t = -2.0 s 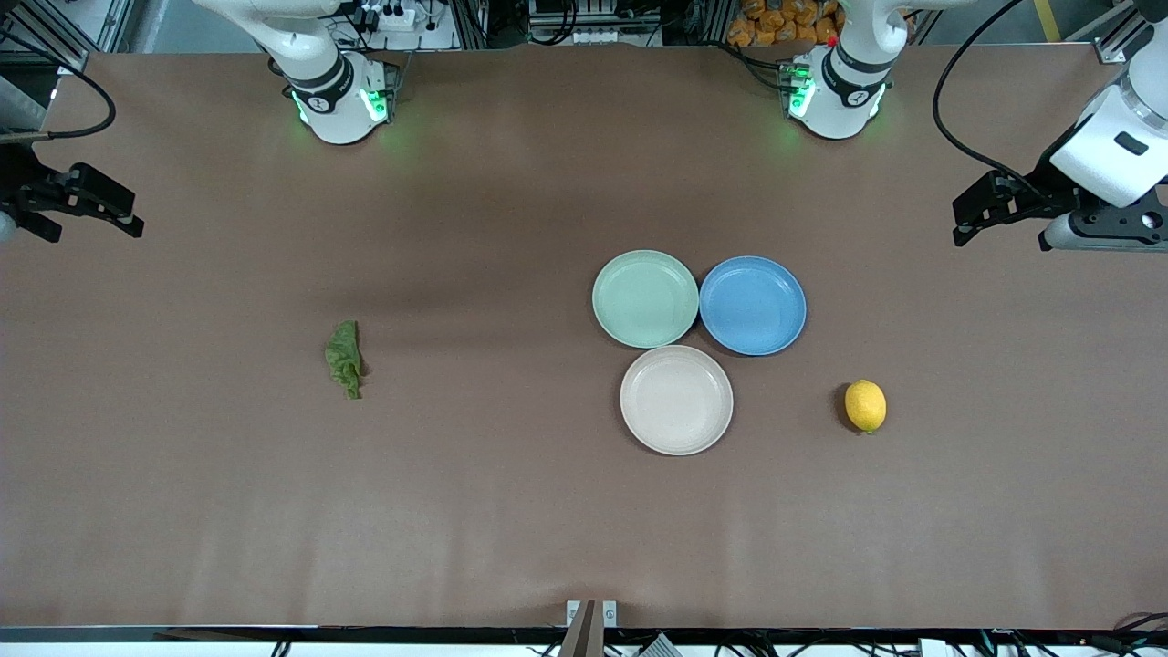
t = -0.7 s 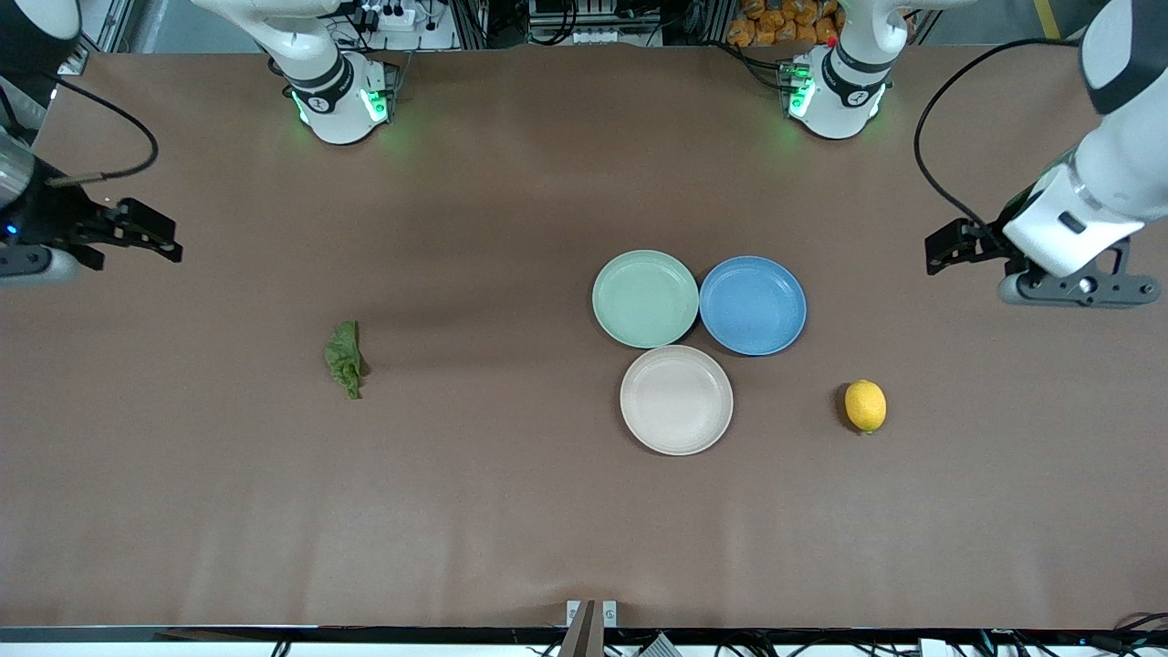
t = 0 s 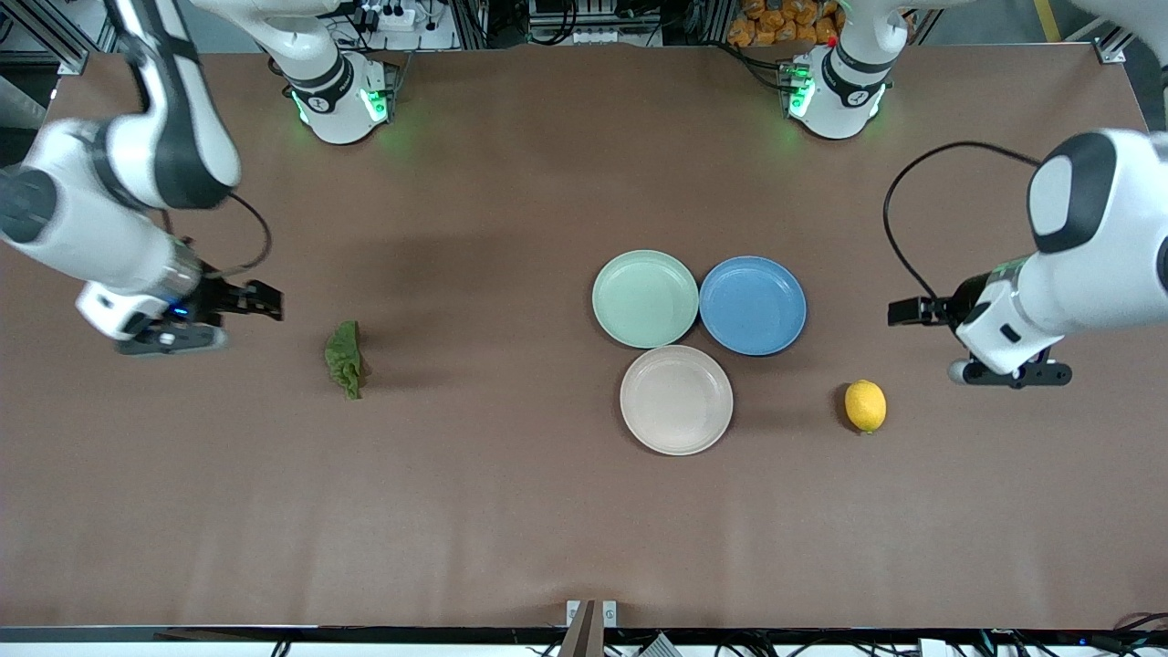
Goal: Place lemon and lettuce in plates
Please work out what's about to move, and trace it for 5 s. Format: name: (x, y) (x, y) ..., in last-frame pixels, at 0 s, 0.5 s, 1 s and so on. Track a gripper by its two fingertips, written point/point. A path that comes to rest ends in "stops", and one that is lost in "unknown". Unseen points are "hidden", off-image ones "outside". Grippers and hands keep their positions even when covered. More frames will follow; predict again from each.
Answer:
green lettuce leaf: (345, 358) (345, 358) (344, 358) (331, 353) (361, 330) (487, 298) (583, 276) (611, 278) (622, 280) stops
yellow lemon: (865, 405) (865, 405) (865, 405) (865, 405) (865, 405) (863, 407) (847, 410) (801, 413) (750, 410) (719, 405) (707, 402)
robot's left gripper: (891, 321)/(950, 321) (882, 363)/(939, 363) (856, 392)/(908, 393) (839, 401)/(888, 402) (835, 404)/(883, 405) (839, 411)/(875, 411) (840, 417)/(874, 418) (799, 428)/(832, 425) (730, 419)/(762, 411) (687, 409)/(719, 399) (690, 415)/(736, 400)
robot's right gripper: (219, 321)/(275, 315) (291, 353)/(338, 349) (321, 370)/(361, 366) (332, 363)/(338, 362) (362, 335)/(363, 335) (506, 294)/(508, 294) (593, 281)/(595, 281) (618, 275)/(627, 279) (586, 294)/(626, 313) (509, 314)/(561, 338) (335, 295)/(395, 317)

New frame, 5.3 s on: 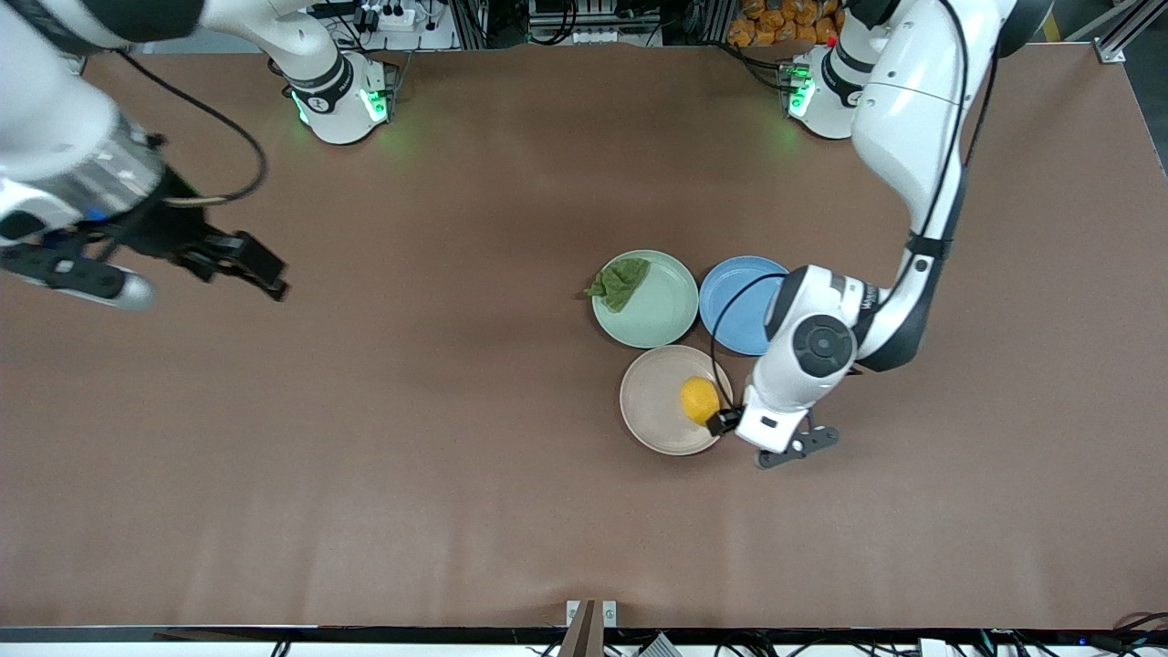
robot's left gripper: (721, 431)/(767, 414) (786, 448)/(833, 433) (819, 435)/(868, 423) (853, 387)/(903, 378) (861, 335)/(912, 326) (905, 313)/(956, 303) (919, 328)/(976, 319) (958, 310)/(1024, 303) (966, 287)/(1039, 286) (970, 270)/(1044, 268) (972, 259)/(1047, 258)
robot's right gripper: (213, 276)/(279, 293) (60, 255)/(137, 257) (3, 245)/(81, 245) (10, 236)/(86, 234) (39, 234)/(116, 231) (32, 221)/(110, 220) (46, 221)/(124, 217) (42, 214)/(121, 211) (41, 213)/(120, 210) (31, 206)/(112, 202) (31, 205)/(111, 202)

